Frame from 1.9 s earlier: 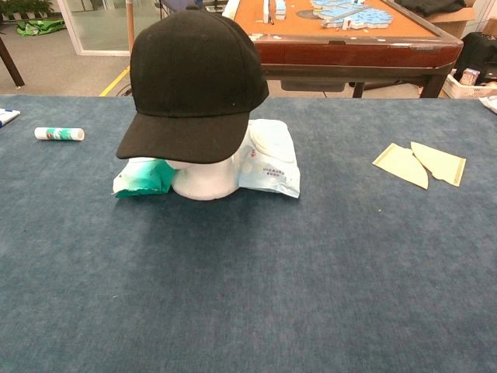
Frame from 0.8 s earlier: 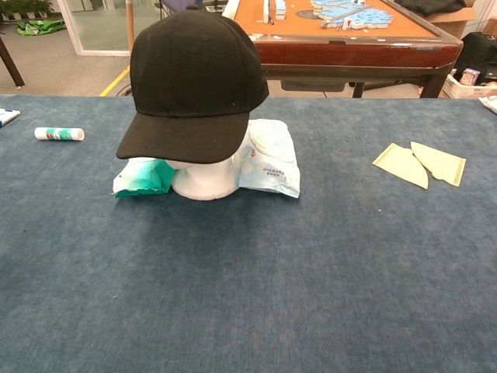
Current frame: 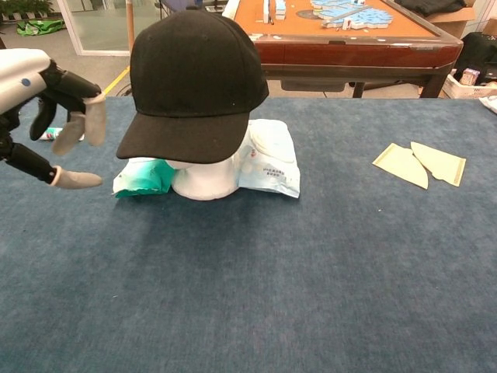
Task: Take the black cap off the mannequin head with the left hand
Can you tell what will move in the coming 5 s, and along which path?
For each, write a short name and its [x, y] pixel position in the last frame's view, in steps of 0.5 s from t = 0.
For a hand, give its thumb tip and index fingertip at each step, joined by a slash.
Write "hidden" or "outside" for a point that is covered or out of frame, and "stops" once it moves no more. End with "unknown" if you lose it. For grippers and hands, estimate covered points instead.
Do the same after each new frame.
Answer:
black baseball cap: [193, 87] [193, 87] [193, 87] [193, 87] [196, 80] [198, 74] [199, 68] [198, 67] [197, 68] [194, 70] [192, 69]
left robot hand: [101, 181]/[96, 144] [130, 178]/[126, 143] [153, 174]/[150, 141] [164, 167]/[160, 136] [176, 151]/[170, 114] [185, 137]/[175, 99] [187, 126]/[179, 102] [185, 124]/[180, 105] [182, 127]/[179, 108] [167, 134]/[170, 111] [150, 124]/[149, 105]

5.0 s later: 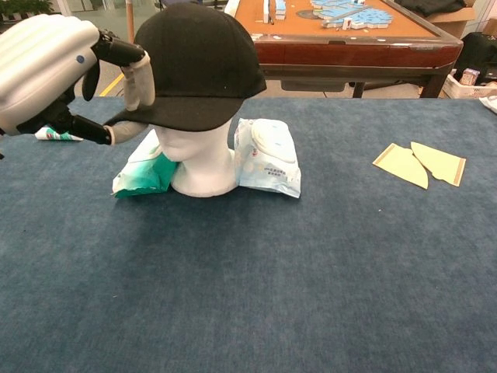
black baseball cap: [192, 68] [185, 56] [174, 48] [168, 41] [165, 35] [167, 26] [157, 15] [114, 22] [50, 47] [25, 92] [7, 135]
left robot hand: [148, 123]/[148, 105] [130, 91]/[130, 79] [115, 40]/[113, 29] [113, 15]/[110, 11] outside outside outside outside outside outside outside

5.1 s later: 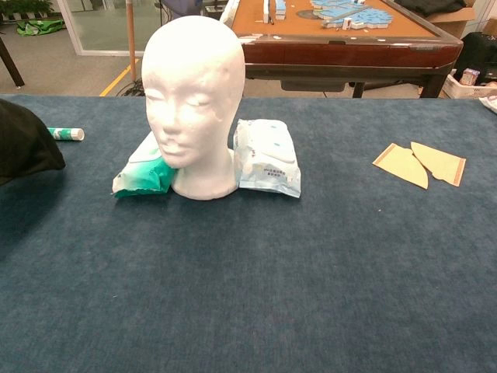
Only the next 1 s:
black baseball cap: [3, 143] [6, 189] [6, 189]

